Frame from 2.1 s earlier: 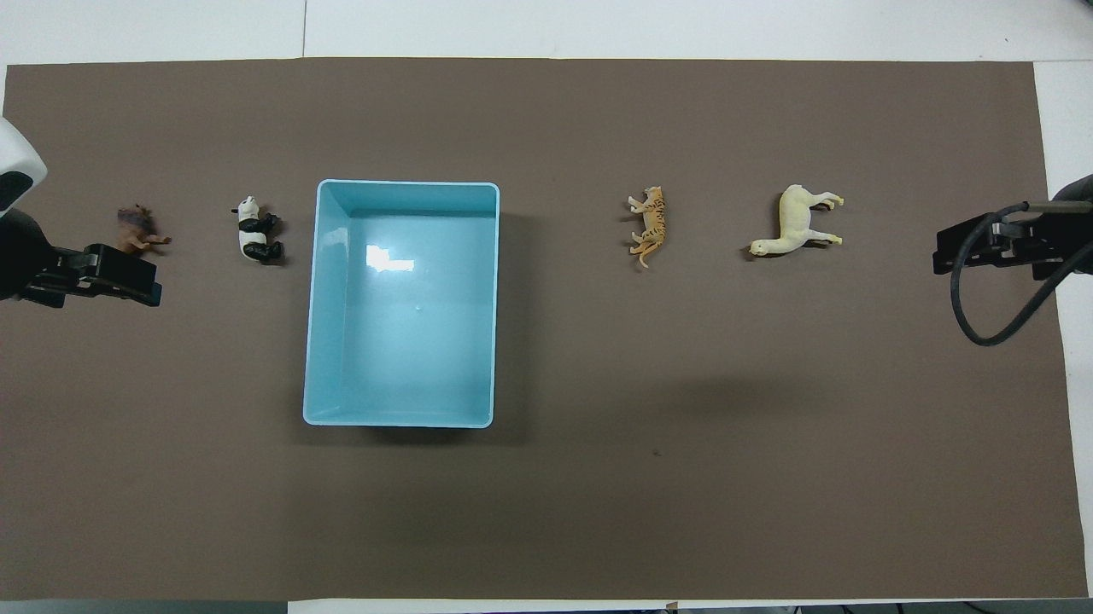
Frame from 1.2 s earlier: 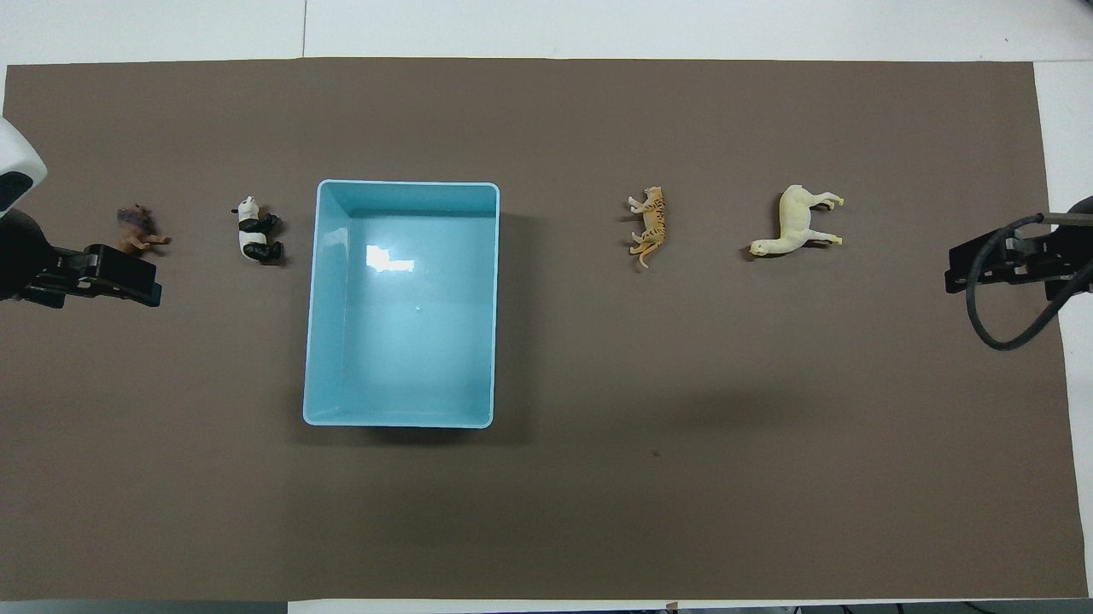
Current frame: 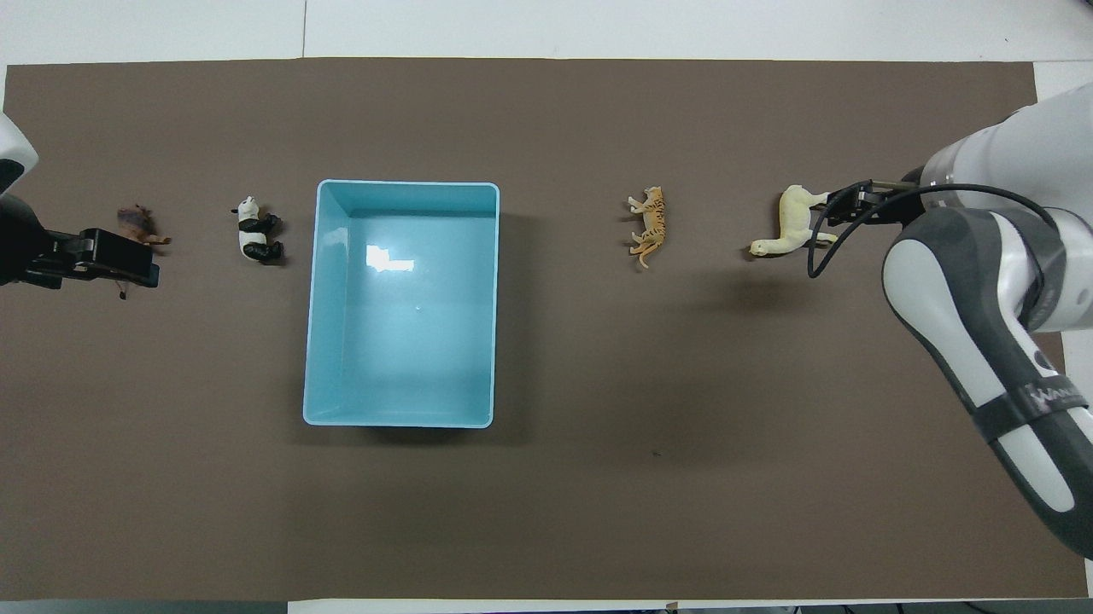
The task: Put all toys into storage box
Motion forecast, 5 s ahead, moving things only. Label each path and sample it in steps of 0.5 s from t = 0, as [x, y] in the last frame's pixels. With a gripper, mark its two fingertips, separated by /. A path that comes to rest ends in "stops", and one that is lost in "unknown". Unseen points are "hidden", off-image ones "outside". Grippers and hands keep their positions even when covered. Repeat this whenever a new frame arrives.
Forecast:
toy panda: [256, 232] [256, 232] [256, 232] [256, 232] [256, 232] [256, 232] [256, 232] [247, 222] [239, 201] [385, 259] [424, 331]
cream toy llama: [798, 223] [798, 223] [798, 223] [799, 223] [806, 216] [831, 197] [873, 190] [896, 199] [897, 203] [876, 208] [820, 230]
robot's left gripper: [146, 276]/[55, 279] [143, 273]/[52, 275] [137, 273]/[45, 276] [137, 273]/[45, 276] [139, 232]/[51, 241] [215, 211]/[150, 225] [266, 238]/[208, 252] [276, 243]/[236, 254] [234, 202]/[201, 215] [398, 259]/[357, 275] [232, 226]/[161, 242]
robot's right gripper: [898, 229]/[830, 218] [850, 226]/[790, 215] [837, 227]/[780, 215] [824, 228]/[774, 218] [809, 223]/[784, 218] [827, 200]/[798, 196] [892, 192]/[855, 188] [912, 204]/[872, 202] [911, 205]/[871, 203] [903, 205]/[862, 204] [798, 234]/[756, 234]

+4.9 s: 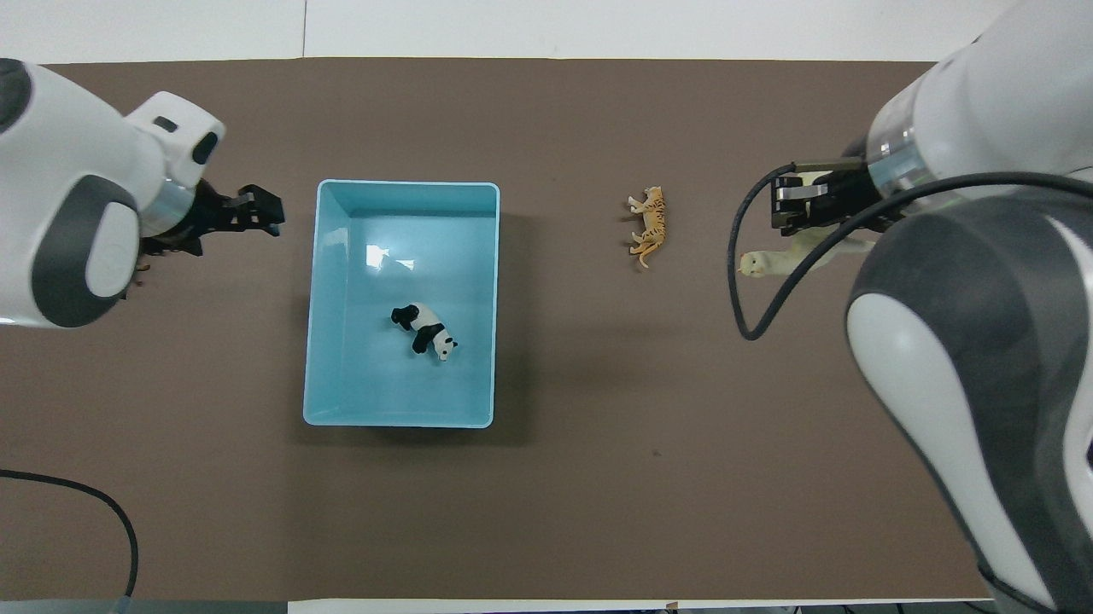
brown toy lion: [135, 244] [135, 244] [135, 244] [135, 244] [166, 243] [262, 240] [383, 282] [386, 290] [386, 290] [386, 290] hidden
orange toy tiger: [649, 225] [649, 225] [649, 225] [649, 225] [649, 225] [649, 225] [649, 227] [648, 237] [618, 229] hidden hidden
cream toy llama: [820, 230] hidden hidden hidden [444, 327] [444, 327] [444, 328] [444, 333] [444, 333] hidden hidden
robot's left gripper: [274, 229]/[203, 248] [113, 222]/[42, 227] [151, 214]/[88, 219] [156, 218]/[105, 225] [142, 211]/[115, 218] [250, 196]/[220, 209] [372, 237]/[325, 262] [192, 246]/[108, 272] [136, 295]/[39, 308] [125, 293]/[29, 306] [135, 273]/[42, 285]
robot's right gripper: [827, 225]/[786, 225] [543, 294]/[504, 293] [446, 310]/[417, 311] [476, 323]/[407, 314] [617, 215]/[544, 207] [678, 196]/[617, 196] [684, 208]/[626, 211] [656, 219]/[623, 221] [624, 222]/[602, 222] [458, 267]/[432, 268] [473, 293]/[417, 289]

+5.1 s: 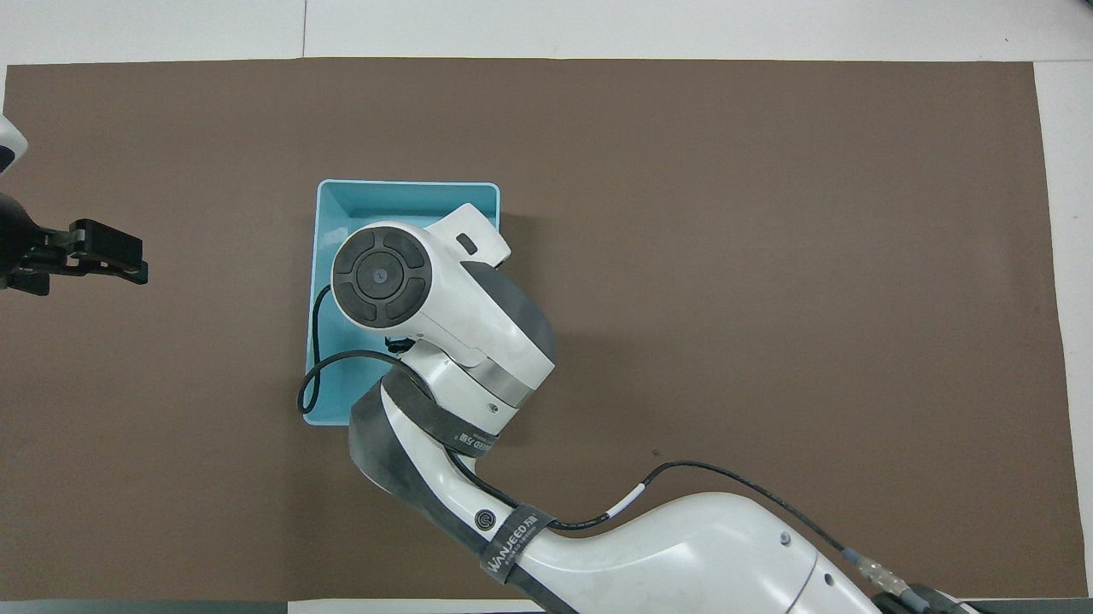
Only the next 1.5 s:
robot's right gripper: [478, 291]/[414, 285] [691, 133]/[606, 127] [889, 143]/[807, 149] [1017, 219]/[924, 224]

